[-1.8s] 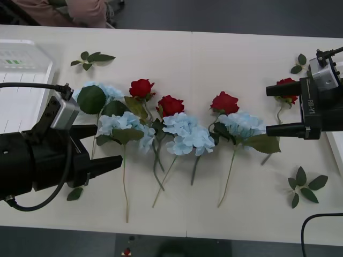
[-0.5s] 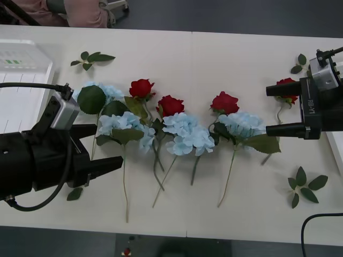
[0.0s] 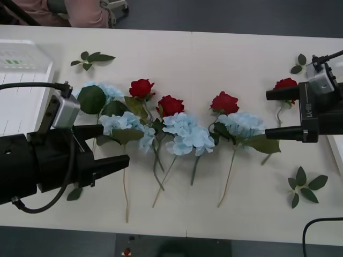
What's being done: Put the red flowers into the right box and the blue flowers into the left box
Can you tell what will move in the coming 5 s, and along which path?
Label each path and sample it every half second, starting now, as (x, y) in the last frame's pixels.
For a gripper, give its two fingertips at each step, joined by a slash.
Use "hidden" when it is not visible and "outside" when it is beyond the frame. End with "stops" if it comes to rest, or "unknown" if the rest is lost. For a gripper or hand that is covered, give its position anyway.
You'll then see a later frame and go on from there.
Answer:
blue hydrangea: (96, 111) (96, 111) (96, 111) (96, 111) (96, 111) (97, 110) (99, 109) (95, 109) (21, 74) hidden (5, 107)
red rose: (284, 105) (284, 105) (284, 105) (284, 105) (284, 105) (284, 105) (285, 105) (293, 106) (330, 88) hidden hidden
green leaf sprig: (71, 184) (71, 184) (71, 184) (71, 184) (71, 184) (71, 184) (71, 184) (69, 185) (55, 196) (62, 199) (62, 199)
robot's left gripper: (125, 159)/(103, 132) (64, 138)/(42, 125) (53, 128)/(32, 128) (74, 122)/(53, 122) (97, 122)/(76, 124) (104, 118)/(82, 118) (108, 118)/(99, 116) (101, 118)/(100, 118) (4, 79)/(4, 79) outside outside
robot's right gripper: (265, 130)/(266, 97) (278, 120)/(295, 104) (292, 110)/(320, 113) (285, 108)/(313, 114) (275, 115)/(302, 118) (273, 117)/(300, 118) (278, 118)/(296, 119) (287, 119)/(287, 119) (326, 93)/(326, 93) outside outside

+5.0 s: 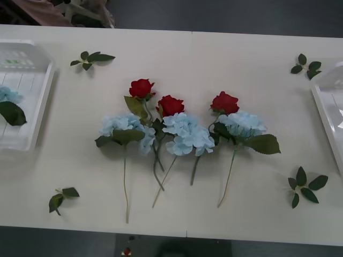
blue hydrangea: (126, 143) (126, 143) (126, 143) (126, 143) (126, 143) (126, 142) (127, 141) (128, 140) (124, 139) (35, 97) hidden
blue hydrangea: (244, 140) (244, 140) (244, 140) (244, 140) (244, 140) (243, 140) (242, 141) (239, 142) (237, 142) (254, 109) (253, 60)
robot's left gripper: outside outside (44, 105)/(15, 108) (109, 136)/(82, 136) (129, 155)/(103, 151) (144, 150)/(118, 146) (147, 147)/(129, 144) (139, 148)/(134, 148) (129, 147)/(128, 147) (43, 106)/(43, 106) outside
robot's right gripper: outside outside (306, 110)/(331, 105) (243, 126)/(268, 130) (234, 151)/(260, 156) (227, 154)/(255, 157) (217, 161)/(244, 163) (224, 163)/(235, 163) (231, 165)/(231, 165) (244, 137)/(244, 137) (240, 100)/(240, 100)

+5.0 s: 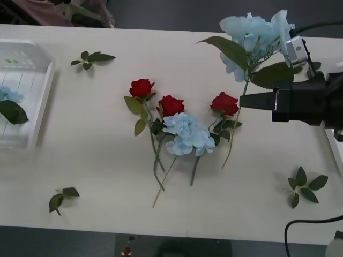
blue hydrangea: (253, 60) (237, 43) (221, 26) (218, 22) (216, 19) (216, 19) (216, 19) (216, 19) (218, 19) (201, 16) (116, 13)
robot's left gripper: outside outside outside outside (55, 109)/(40, 112) (144, 114)/(125, 104) (189, 128)/(167, 112) (207, 105)/(191, 95) (203, 108)/(203, 108) (199, 106)/(199, 105) (101, 88)/(101, 88)
robot's right gripper: (240, 100)/(240, 100) (230, 65)/(230, 65) (207, 54)/(207, 54) (201, 48)/(201, 48) (201, 48)/(201, 48) (201, 48)/(201, 48) (201, 48)/(201, 48) (201, 48)/(201, 48) (201, 48)/(201, 48) (201, 45)/(201, 50) (201, 44)/(201, 51)

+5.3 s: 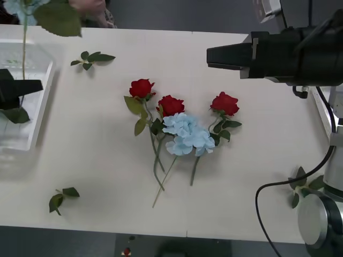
blue hydrangea: (35, 15) (3, 44) hidden (10, 72) stops
red rose: (220, 122) (220, 122) (220, 122) (220, 122) (220, 122) (220, 123) (222, 125) (236, 116) hidden hidden hidden
robot's left gripper: (39, 85)/(39, 85) outside outside outside (0, 87)/outside (63, 111)/(38, 113) (100, 106)/(74, 108) (132, 105)/(106, 108) (143, 104)/(119, 108) (154, 98)/(130, 102) (159, 97)/(140, 98)
robot's right gripper: (207, 53)/(208, 59) (238, 68)/(255, 80) (240, 91)/(265, 109) (227, 109)/(253, 122) (210, 117)/(235, 127) (206, 126)/(232, 133) (216, 128)/(226, 131) (225, 128)/(225, 128) (284, 97)/(285, 97) outside outside

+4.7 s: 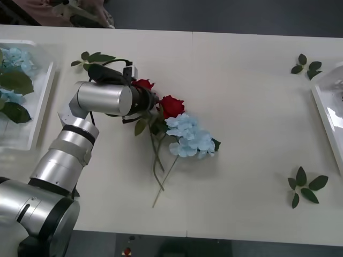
red rose: (143, 109) (144, 108) (145, 107) (141, 74) (164, 34) (192, 8) (206, 8) (209, 8) (209, 8) (213, 6) (218, 3)
robot's left gripper: (157, 100)/(133, 104) (155, 98)/(144, 99) (150, 99)/(148, 99) (143, 67)/(140, 67) (171, 17)/(168, 17) outside outside outside outside outside outside
robot's right gripper: outside outside outside outside (307, 67)/(323, 76) (277, 60)/(283, 60) (245, 57)/(252, 56) (211, 50)/(223, 48) (202, 47)/(209, 46) (205, 45)/(205, 45) (211, 40)/(211, 40)

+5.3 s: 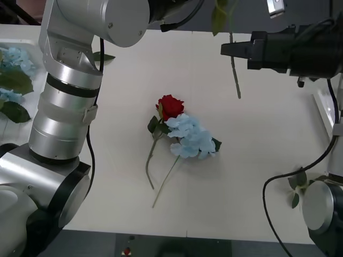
red rose: (227, 8) (295, 26) hidden hidden hidden (341, 99) (338, 104) stops
red rose: (163, 124) (163, 124) (163, 124) (163, 124) (163, 124) (163, 124) (163, 124) (163, 124) (158, 123) (152, 68) (165, 22)
robot's left gripper: outside outside (145, 96)/(118, 96) (127, 122)/(102, 117) (143, 132)/(119, 121) (161, 134)/(139, 120) (169, 132)/(147, 118) (163, 129)/(154, 122) (156, 125)/(156, 125) (149, 79)/(148, 78) (164, 10)/(163, 10)
robot's right gripper: (220, 47)/(221, 47) (295, 66)/(295, 66) outside outside outside outside outside (321, 89)/(331, 102) (280, 76)/(292, 87) (290, 76)/(299, 74) (286, 80)/(292, 75)

